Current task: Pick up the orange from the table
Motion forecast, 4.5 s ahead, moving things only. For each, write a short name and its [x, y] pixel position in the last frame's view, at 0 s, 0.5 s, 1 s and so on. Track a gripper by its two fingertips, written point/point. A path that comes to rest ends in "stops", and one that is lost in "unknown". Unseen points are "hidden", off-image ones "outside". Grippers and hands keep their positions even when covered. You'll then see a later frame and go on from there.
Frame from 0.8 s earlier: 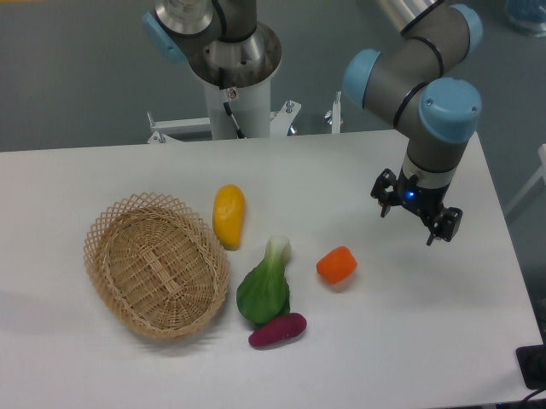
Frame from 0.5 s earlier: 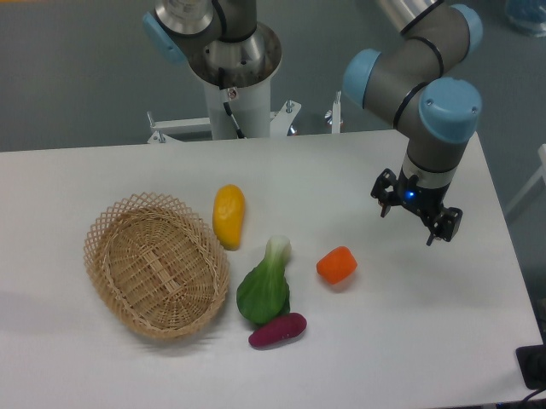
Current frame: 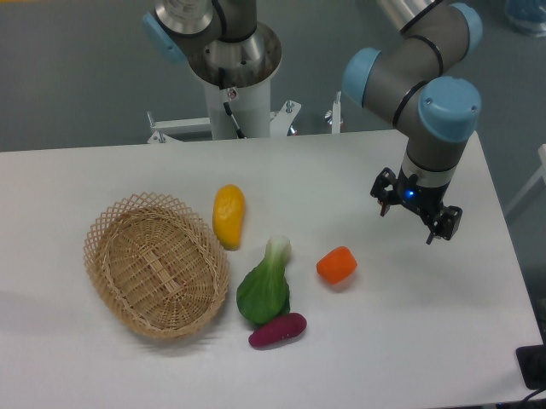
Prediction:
orange fruit: [336, 265] [336, 265] [336, 265] [336, 265] [335, 265] [334, 264] [334, 260] [356, 250] [380, 242] [397, 240]
gripper: [429, 238]/[387, 213] [417, 242]/[373, 222] [382, 253]/[342, 230] [370, 261]/[332, 236] [358, 272]/[322, 245] [347, 271]/[320, 251] [348, 268]/[325, 251] [375, 255]/[349, 239] [398, 248]/[375, 235] [415, 248]/[392, 235]

